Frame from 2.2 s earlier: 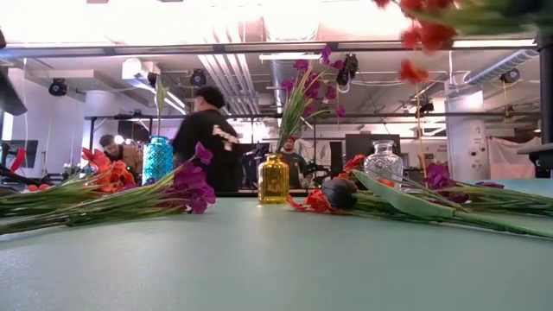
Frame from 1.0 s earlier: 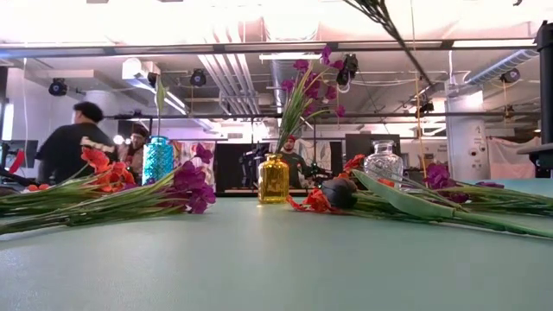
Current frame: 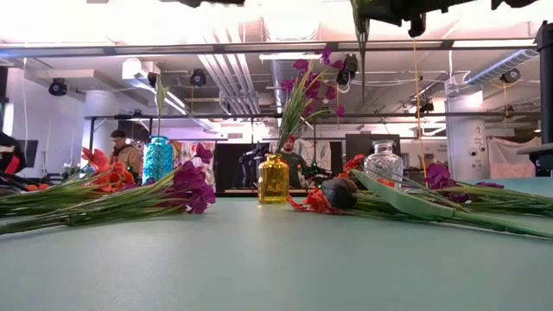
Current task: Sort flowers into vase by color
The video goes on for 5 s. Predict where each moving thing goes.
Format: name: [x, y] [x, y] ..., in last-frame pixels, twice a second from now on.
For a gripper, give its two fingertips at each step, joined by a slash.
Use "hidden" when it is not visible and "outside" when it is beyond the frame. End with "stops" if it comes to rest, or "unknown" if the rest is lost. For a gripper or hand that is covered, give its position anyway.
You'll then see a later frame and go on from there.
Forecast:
red flower bunch: [360, 17] [366, 24] [372, 30] [374, 38] [376, 49] [377, 60] [375, 83] [371, 97] stops
robot's left gripper: outside outside outside outside outside outside outside outside [100, 99]/[100, 99] [28, 156]/[28, 156] [1, 138]/[1, 138]
robot's right gripper: [360, 12]/[360, 13] [371, 39]/[371, 39] [375, 53]/[375, 54] [376, 58]/[377, 58] [379, 71]/[380, 71] [379, 77]/[380, 77] [377, 92]/[385, 94] [387, 109]/[404, 114] [382, 101]/[396, 114] [379, 74]/[389, 94] [377, 54]/[384, 80]

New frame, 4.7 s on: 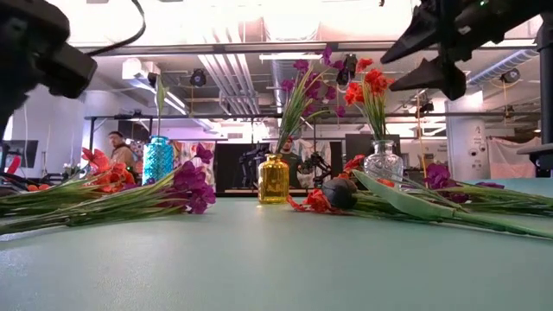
purple flower bunch: [147, 198] [147, 198] [147, 198] [147, 198] [146, 197] [150, 181] [180, 120] [175, 41] [195, 32] [218, 36] [239, 35]
robot's left gripper: outside [25, 144]/[25, 143] [33, 171]/[35, 171] [91, 162]/[107, 160] [97, 192]/[116, 197] [102, 220]/[112, 226] [110, 159]/[110, 159] outside outside outside outside
robot's right gripper: [382, 62]/[389, 86] [377, 48]/[382, 76] [377, 51]/[382, 79] [379, 56]/[384, 83] [381, 60]/[386, 87] [382, 58]/[387, 85] [392, 49]/[392, 78] [357, 51]/[357, 77] outside/[284, 21] outside/[253, 4] outside

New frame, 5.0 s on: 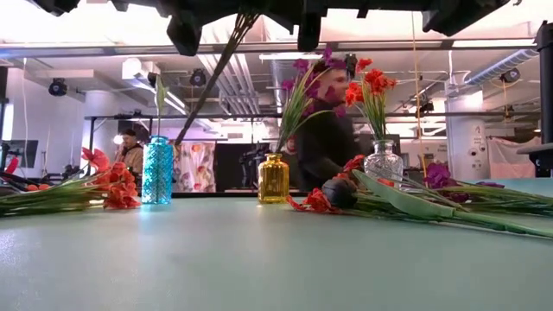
purple flower bunch: [239, 35] [258, 39] [277, 43] [282, 50] [277, 59] [273, 67] [273, 74] [273, 80] [274, 86] [277, 87] [279, 86]
robot's left gripper: outside [230, 35]/[231, 19] [187, 61]/[191, 53] [177, 70]/[181, 66] [167, 82]/[172, 79] [166, 83]/[172, 79] [166, 84]/[173, 79] [167, 90]/[174, 86] [167, 90]/[174, 86] [167, 90]/[174, 86] [178, 56]/[186, 48]
robot's right gripper: outside outside [276, 37]/[277, 38] [272, 56]/[273, 56] [268, 73]/[269, 73] [265, 84]/[266, 84] [264, 91]/[265, 91] [263, 92]/[265, 93] [259, 94]/[273, 98] [260, 80]/[281, 87] [275, 52]/[296, 65]

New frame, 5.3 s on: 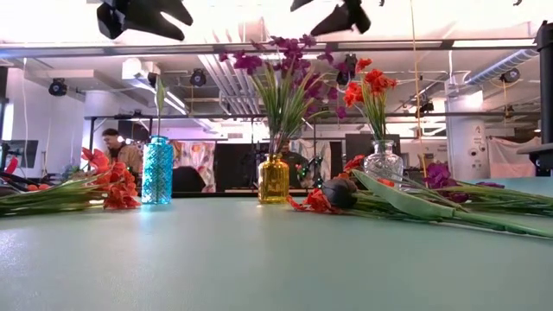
red flower bunch: [373, 199] [373, 199] [373, 199] [373, 199] [373, 199] [370, 198] [356, 187] [346, 177] [359, 190] [361, 195] [357, 191]
dark tulip: [403, 203] [403, 203] [403, 203] [403, 203] [403, 203] [400, 204] [394, 202] [390, 203] [393, 212] stops
robot's left gripper: [184, 36]/[191, 24] [125, 75]/[129, 57] outside/[7, 141] [4, 169]/[15, 177] [6, 177]/[15, 186] [26, 165]/[31, 173] [39, 160]/[44, 167] [39, 160]/[44, 167] [43, 159]/[48, 166] [45, 159]/[50, 165] [51, 158]/[57, 164]
robot's right gripper: [293, 13]/[313, 34] outside/[334, 6] [369, 27]/[381, 65] [405, 59]/[413, 94] [414, 131]/[438, 140] [377, 198]/[403, 197] [374, 190]/[379, 191] [353, 114]/[353, 114] [398, 149]/[404, 153] [433, 200]/[434, 198] [409, 218]/[415, 211]

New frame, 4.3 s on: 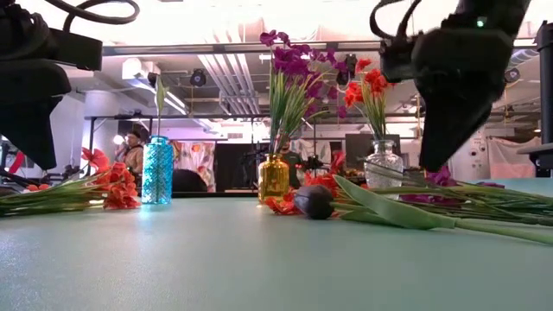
red flower bunch: [363, 197] [359, 193] [355, 188] [343, 119] [340, 22] [357, 15] [374, 28] [360, 36] [356, 41] [360, 48] [362, 61]
robot's left gripper: [45, 159]/[50, 166] [50, 158]/[56, 164] [56, 157]/[61, 163] [56, 158]/[62, 164] [59, 161]/[66, 165] [63, 163]/[71, 166] [68, 161]/[75, 164] [70, 158]/[75, 164] [72, 157]/[77, 163] stops
robot's right gripper: [425, 169]/[431, 173] [416, 225]/[420, 213] [414, 215]/[414, 215] [382, 137]/[383, 138] outside outside [374, 22]/[374, 22] [361, 44]/[361, 44] [352, 49]/[352, 49] [362, 58]/[362, 58] [364, 68]/[364, 68]

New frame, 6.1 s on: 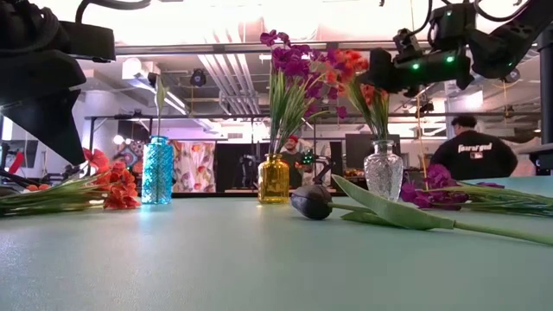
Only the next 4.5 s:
dark tulip: [7, 193] [7, 193] [7, 193] [7, 193] [7, 193] [7, 193] [7, 193] [10, 192] [13, 188] [21, 167]
robot's left gripper: [76, 155]/[80, 161] [76, 155]/[80, 161] [14, 173]/[13, 179] outside outside outside outside outside outside outside
robot's right gripper: [358, 78]/[364, 80] [368, 69]/[378, 76] [381, 78]/[392, 88] [381, 74]/[391, 86] [378, 62]/[385, 78] [378, 54]/[383, 73] stops

